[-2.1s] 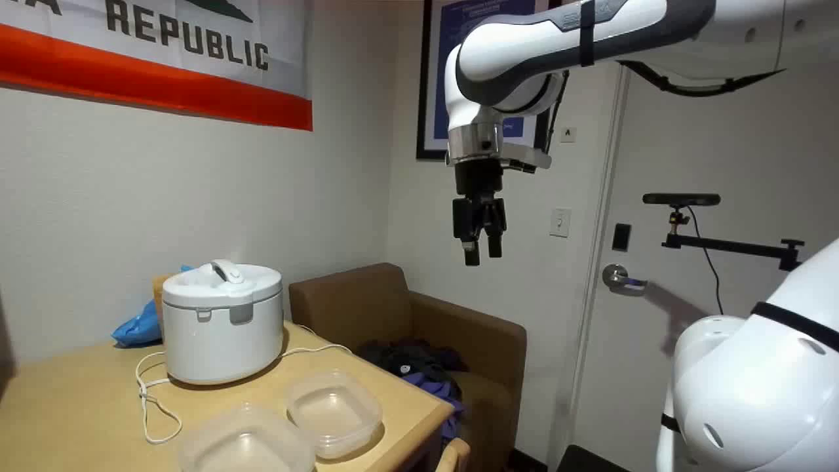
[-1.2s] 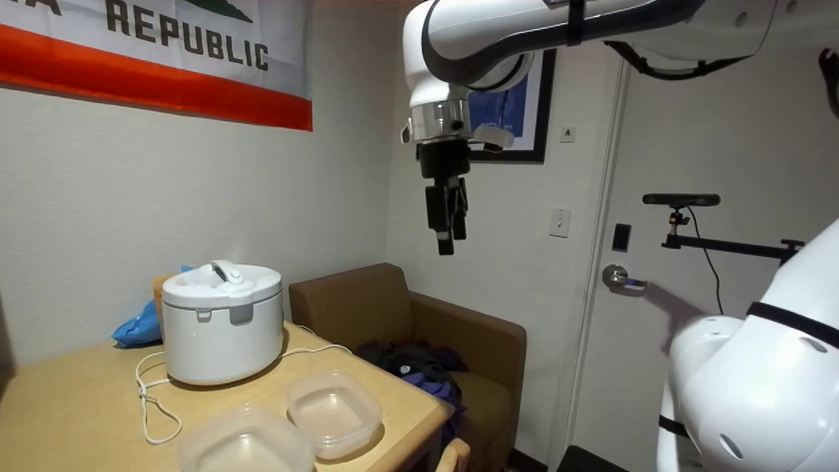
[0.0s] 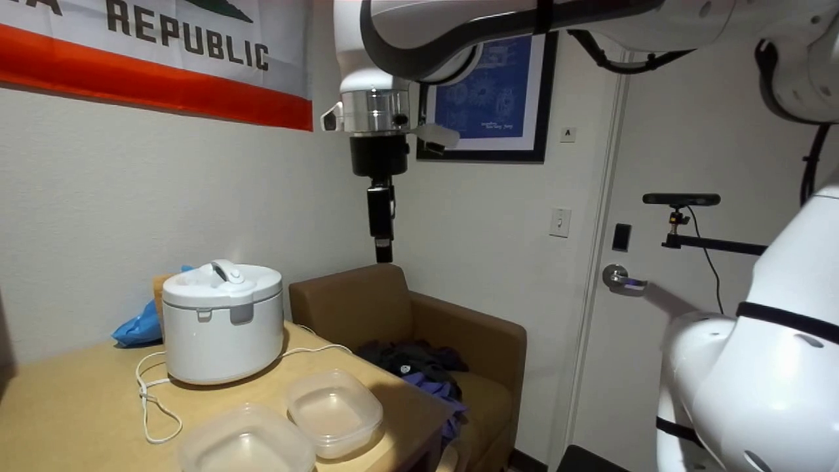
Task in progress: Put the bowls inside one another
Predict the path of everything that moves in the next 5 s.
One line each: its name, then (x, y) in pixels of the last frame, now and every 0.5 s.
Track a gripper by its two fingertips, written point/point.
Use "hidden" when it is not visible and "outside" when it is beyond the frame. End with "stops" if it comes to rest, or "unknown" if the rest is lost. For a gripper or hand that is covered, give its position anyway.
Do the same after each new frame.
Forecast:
gripper: (385, 240)/(384, 260) (325, 268)/(338, 287) (314, 275)/(330, 293) (289, 324)/(281, 339) (294, 357)/(262, 382) (291, 380)/(260, 414) (289, 387)/(256, 420) (296, 405)/(265, 436) (289, 406)/(256, 434) (284, 406)/(250, 434) (279, 402)/(244, 429)

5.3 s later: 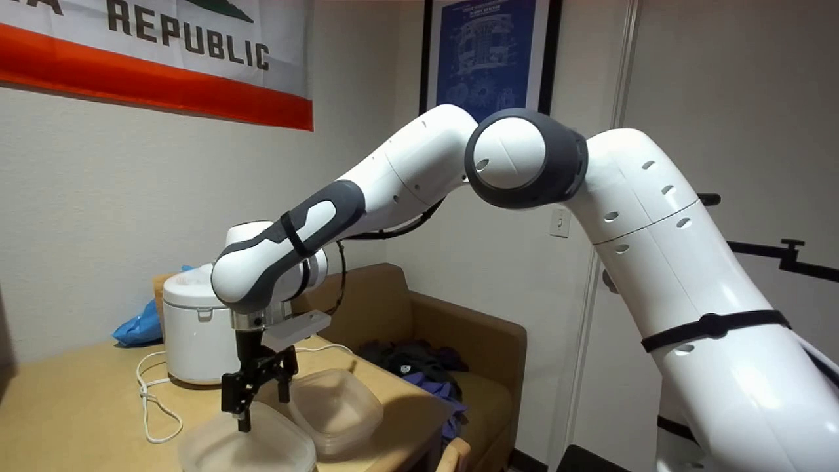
clear plastic bowl: (248, 452) (247, 453) (243, 456) (236, 460) (236, 458) (242, 453) (246, 448) (248, 447) (249, 445) (248, 438) (260, 416)
gripper: (283, 402)/(247, 428) (282, 413)/(246, 440) (273, 418)/(250, 435) (265, 424)/(261, 427) (265, 422)/(262, 424) (268, 412)/(265, 414) (273, 409)/(270, 411) (275, 408)/(271, 411) (275, 409)/(273, 411) (274, 402)/(272, 404) (286, 375)/(283, 376)

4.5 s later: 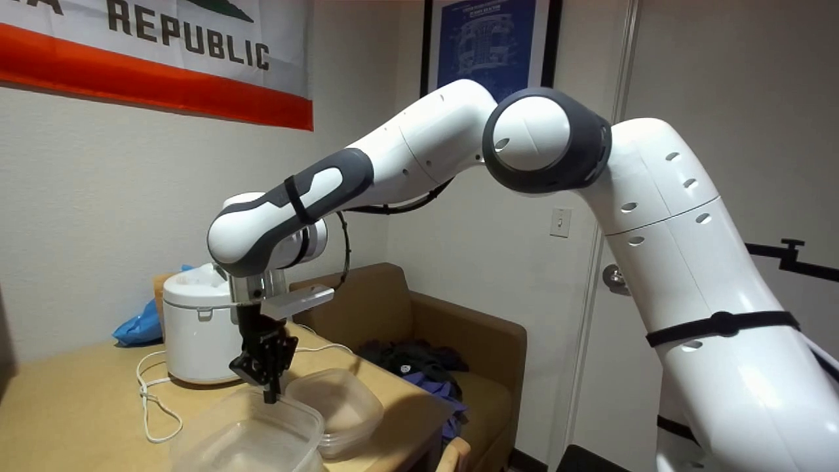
clear plastic bowl: (248, 438) (262, 415) (302, 399) (316, 393) (318, 392) (330, 385) (332, 394) (332, 405) stops
gripper: (274, 401)/(272, 402) (288, 374)/(285, 375) (324, 365)/(322, 366) (338, 361)/(336, 362) (339, 362)/(337, 362) (354, 352)/(352, 353) (354, 362)/(351, 362) (356, 369)/(354, 369) (361, 379)/(359, 380) (367, 377)/(354, 380) (375, 362)/(342, 370)

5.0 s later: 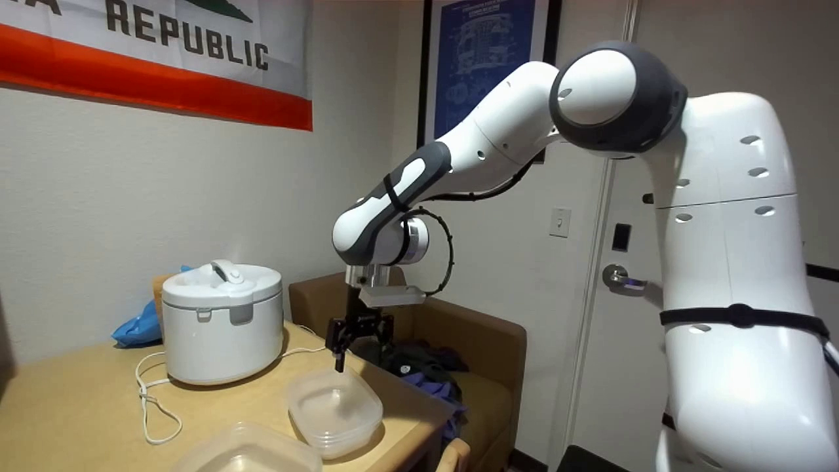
gripper: (375, 362)/(342, 370) (351, 342)/(315, 358) (330, 337)/(302, 360) (304, 361)/(282, 386) (298, 385)/(275, 411) (292, 394)/(268, 420) (283, 390)/(257, 416) (284, 397)/(259, 424) (287, 398)/(262, 424) (288, 401)/(262, 427) (278, 404)/(251, 432)

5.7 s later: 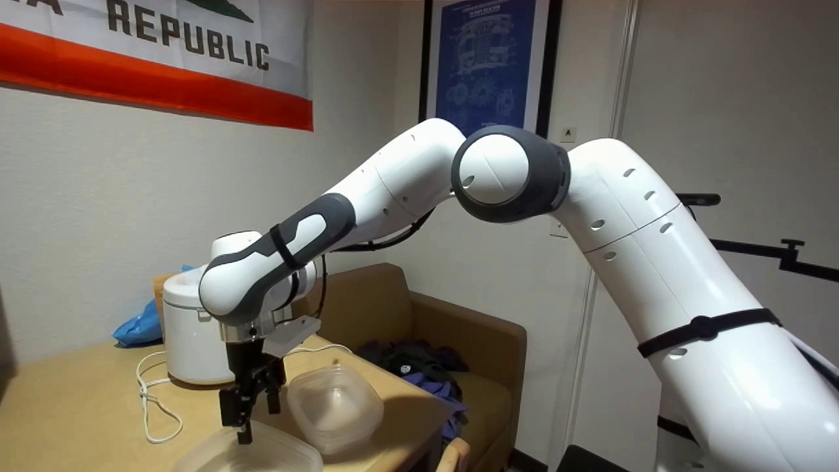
gripper: (274, 413)/(248, 440) (268, 428)/(257, 440) (264, 433)/(262, 436) (266, 433)/(264, 436) (270, 430)/(261, 440) (270, 430)/(261, 439) (269, 428)/(260, 439) (269, 427)/(262, 435) (269, 429)/(267, 431) (270, 425)/(268, 427) (274, 414)/(272, 417)

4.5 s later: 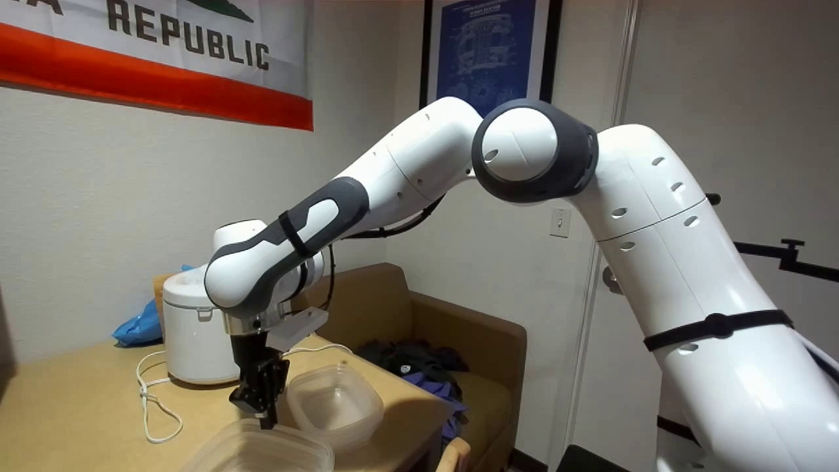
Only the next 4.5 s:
clear plastic bowl: (257, 465) (259, 454) (257, 428) (267, 401) (296, 387) (318, 395) (327, 396) (331, 395) stops
gripper: (271, 424)/(268, 427) (274, 413)/(272, 415) (273, 382)/(271, 384) (288, 349)/(285, 350) (319, 349)/(317, 350) (341, 361)/(339, 361) (353, 368)/(350, 368) (366, 363)/(363, 363) (374, 358)/(372, 358) (358, 359)/(356, 360)

